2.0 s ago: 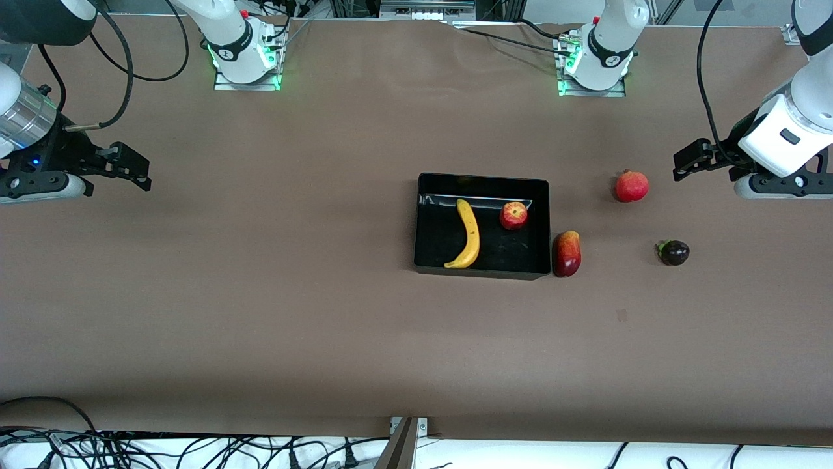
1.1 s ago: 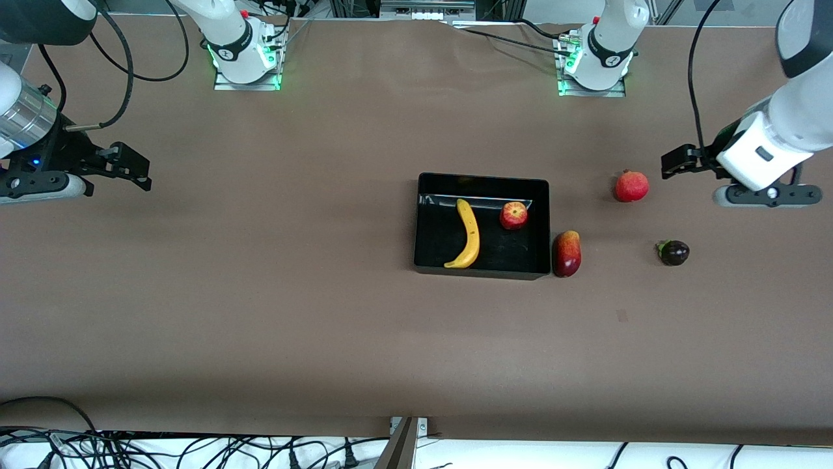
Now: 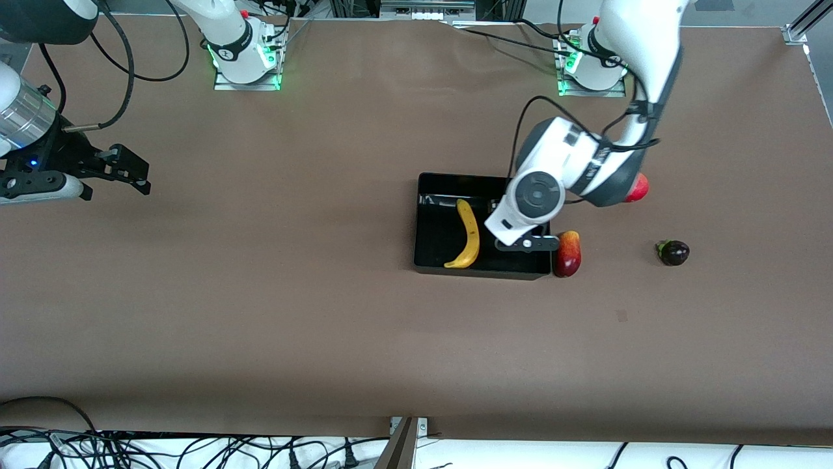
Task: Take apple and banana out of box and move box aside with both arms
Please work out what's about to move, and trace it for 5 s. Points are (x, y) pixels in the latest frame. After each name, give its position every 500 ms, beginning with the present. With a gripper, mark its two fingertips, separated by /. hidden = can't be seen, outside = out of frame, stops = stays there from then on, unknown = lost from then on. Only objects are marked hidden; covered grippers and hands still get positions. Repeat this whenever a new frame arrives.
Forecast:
small red apple: hidden hidden hidden hidden (521, 215) hidden hidden hidden (595, 212) stops
robot's left gripper: (504, 208)/(542, 207) (499, 215)/(534, 214) (499, 214)/(533, 213) (502, 214)/(526, 213) (508, 211)/(534, 210) (575, 214)/(604, 214) (581, 209)/(605, 211) (580, 211)/(614, 213) (554, 205)/(595, 209) (470, 214)/(507, 220) (458, 225)/(491, 230)

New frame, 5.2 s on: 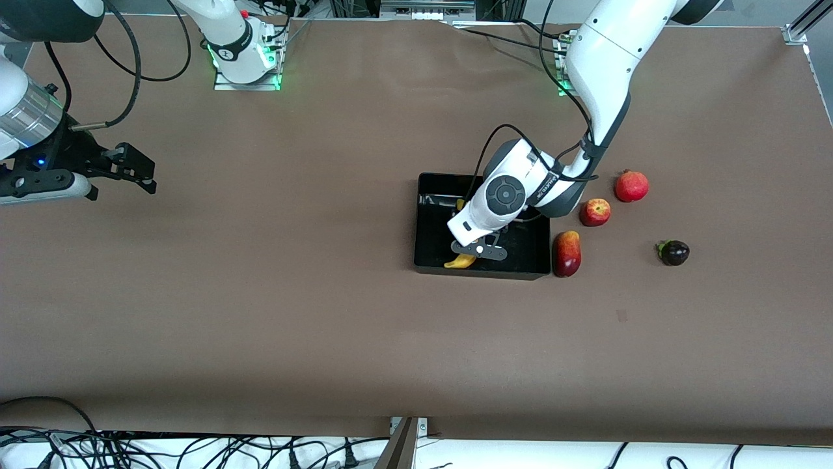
yellow banana: (466, 236) (468, 235) (471, 233) (525, 241) (636, 274) (631, 279) stops
robot's left gripper: (457, 223)/(489, 229) (461, 224)/(484, 228) (473, 226)/(485, 228) (527, 232)/(541, 232) (637, 265)/(651, 265) (632, 272)/(646, 274) (630, 274)/(667, 279) (670, 252)/(719, 257) (691, 208)/(743, 211) (693, 190)/(745, 191) (689, 184)/(741, 186)
robot's right gripper: (96, 193)/(150, 187) (96, 193)/(150, 187) (96, 193)/(150, 187) (96, 193)/(150, 187) (104, 193)/(157, 187) (201, 198)/(248, 184) (309, 192)/(352, 183) (376, 201)/(414, 198) (404, 210)/(439, 207) (410, 214)/(431, 213) (416, 219)/(417, 219)

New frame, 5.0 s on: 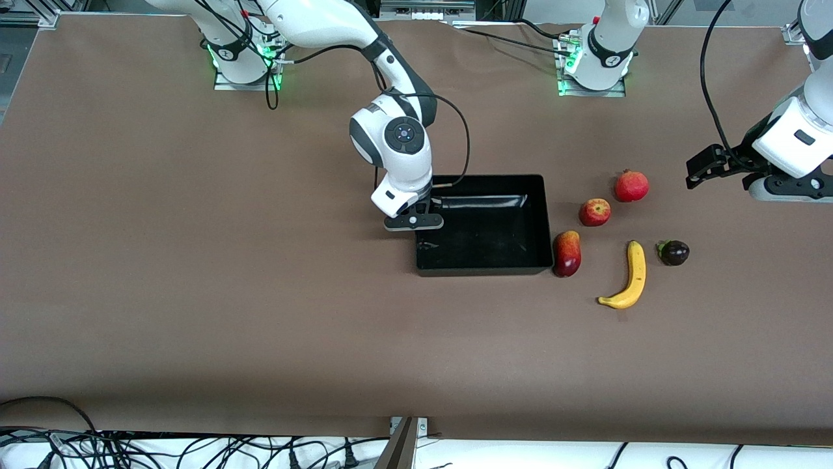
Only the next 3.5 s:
black plastic box: (483, 225) (434, 239) (337, 243) (252, 241) (221, 241) (223, 243) (227, 245) (232, 245)
robot's right gripper: (416, 218)/(417, 218) (380, 236)/(382, 236) (259, 253)/(261, 253) (166, 244)/(168, 244) (164, 238)/(166, 238) (164, 239)/(170, 239) (154, 253)/(184, 247) (122, 238)/(163, 230)

